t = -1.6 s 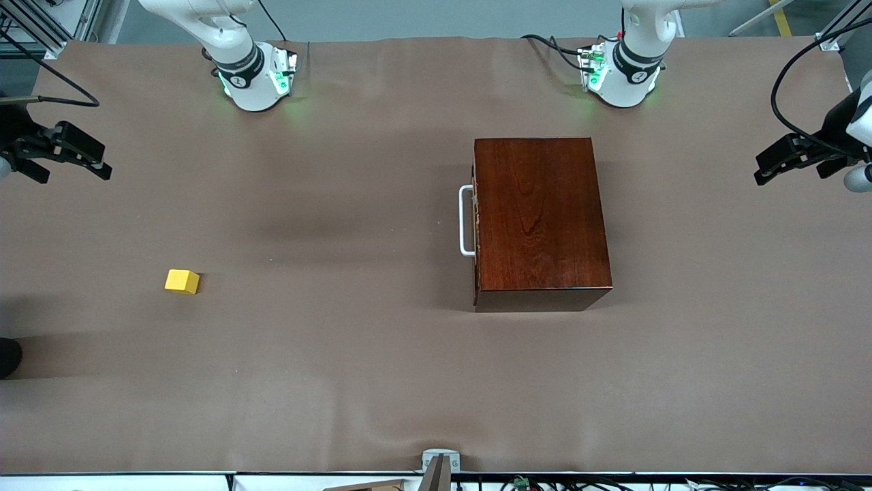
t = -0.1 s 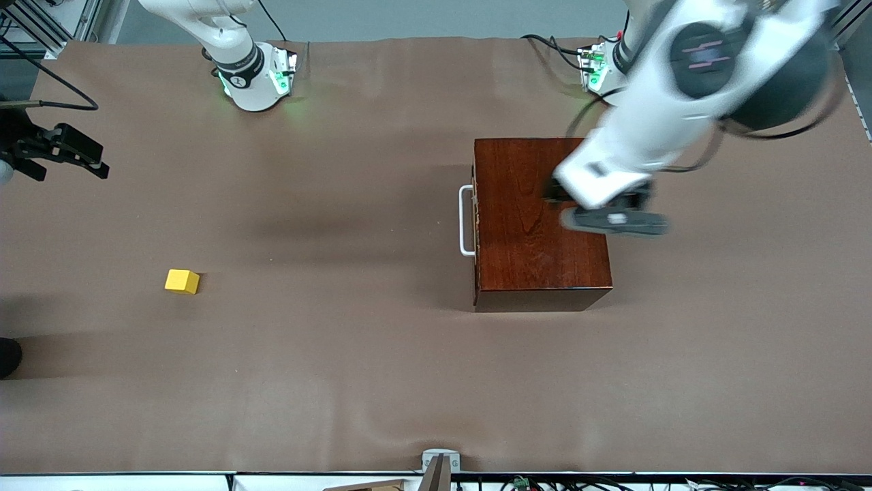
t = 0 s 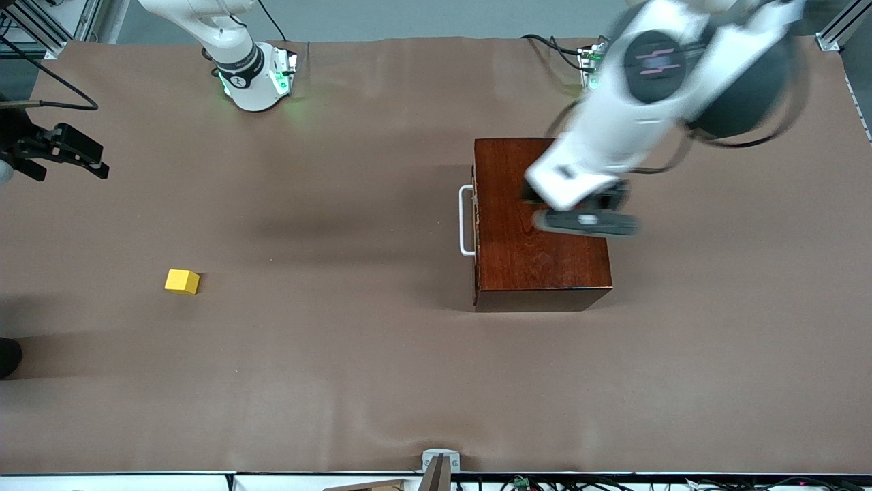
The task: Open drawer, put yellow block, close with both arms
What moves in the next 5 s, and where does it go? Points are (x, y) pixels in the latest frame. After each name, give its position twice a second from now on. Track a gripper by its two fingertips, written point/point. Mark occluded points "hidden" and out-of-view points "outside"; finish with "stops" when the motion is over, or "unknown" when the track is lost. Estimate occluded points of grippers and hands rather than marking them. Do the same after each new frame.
wooden drawer with white handle: (529, 222) (529, 222) (529, 222) (523, 222) (509, 222) (490, 222) (470, 222) stops
robot's left gripper: (534, 207)/(586, 212) (435, 209)/(477, 213) (425, 218)/(462, 218) (428, 226)/(463, 226) (407, 233)/(444, 227) (383, 235)/(421, 228) (365, 233)/(403, 227) (366, 238)/(408, 230) (460, 238)/(511, 225) (565, 253)/(619, 235) (658, 245)/(716, 229)
robot's right gripper: (48, 176)/(105, 174) (48, 178)/(105, 176) (51, 183)/(107, 182) (56, 194)/(111, 192) (64, 216)/(119, 215) (78, 242)/(130, 241) (92, 264)/(140, 264) (99, 271)/(144, 274) (123, 282)/(164, 285) (137, 280)/(175, 284) (151, 284)/(187, 288)

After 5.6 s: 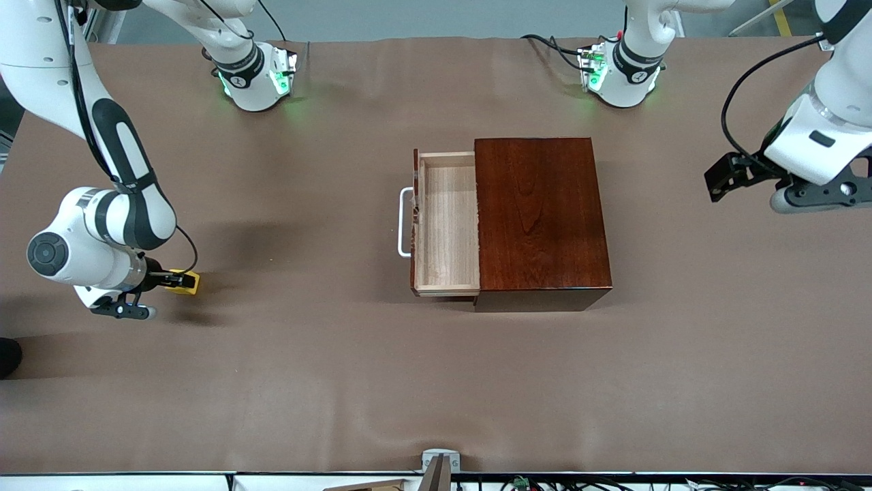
yellow block: (183, 281) (184, 280) (186, 268) (189, 254) (203, 219) (224, 181) (293, 167) (371, 163) (408, 183) (429, 198) (442, 202)
robot's left gripper: (715, 198)/(776, 193) (710, 162)/(769, 159) (716, 154)/(775, 149) (718, 147)/(777, 141) (709, 143)/(768, 139) (708, 143)/(767, 139) (704, 143)/(763, 139) (705, 149)/(763, 146) (708, 156)/(765, 152) (707, 162)/(764, 158) (707, 163)/(764, 159)
robot's right gripper: (164, 280)/(190, 284) (169, 280)/(189, 281) (160, 276)/(182, 277) (170, 255)/(193, 259) (184, 221)/(208, 229) (201, 174)/(225, 186) (279, 148)/(298, 167) (360, 154)/(373, 176) (401, 171)/(407, 194) (426, 187)/(428, 210) (436, 193)/(437, 216)

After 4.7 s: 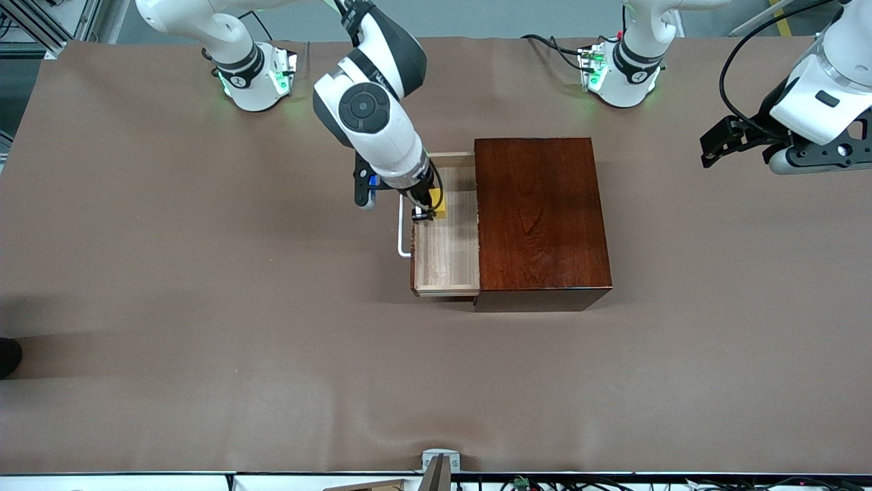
yellow block: (435, 202) (443, 202) (444, 205) (443, 207) (443, 207) (443, 207) (443, 207) (443, 207) (443, 207) (445, 207) (461, 209)
wooden drawer with white handle: (467, 222) (467, 222) (467, 222) (467, 222) (467, 222) (467, 222) (467, 222) (467, 222) (467, 222) (469, 222) (488, 224)
robot's left gripper: (706, 163)/(763, 159) (707, 163)/(764, 159) (707, 164)/(763, 160) (697, 158)/(754, 156) (644, 149)/(702, 149) (533, 162)/(585, 160) (415, 183)/(460, 171) (346, 223)/(380, 205) (358, 237)/(384, 213) (370, 238)/(393, 213) (393, 246)/(413, 217)
robot's right gripper: (430, 191)/(431, 214) (440, 192)/(442, 214) (439, 196)/(441, 218) (440, 189)/(442, 226) (419, 191)/(420, 233) (377, 204)/(378, 250) (332, 209)/(335, 258) (283, 215)/(292, 264) (228, 216)/(248, 260) (165, 215)/(196, 249) (109, 213)/(159, 224)

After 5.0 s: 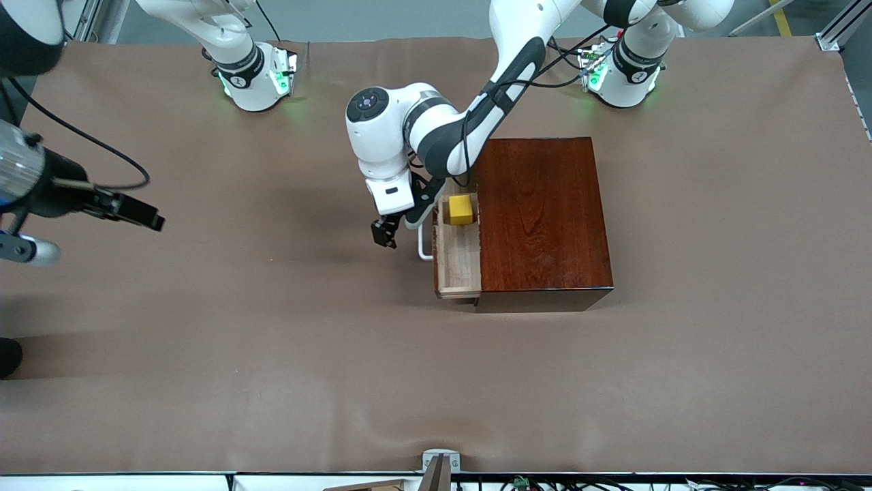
wooden drawer with white handle: (488, 224) (525, 224) stops
robot's left gripper: (393, 246)/(413, 217) (435, 250)/(449, 216) (447, 249)/(460, 215) (427, 250)/(445, 217) (461, 229)/(494, 195) (557, 222)/(602, 192) (654, 207)/(710, 187) (717, 199)/(779, 188) (759, 185)/(824, 179) (764, 164)/(827, 158) (769, 144)/(833, 139)
robot's right gripper: (110, 213)/(160, 224) (77, 202)/(132, 200) (80, 192)/(136, 185) (72, 185)/(128, 177) (67, 186)/(123, 178) (62, 186)/(119, 178) stops

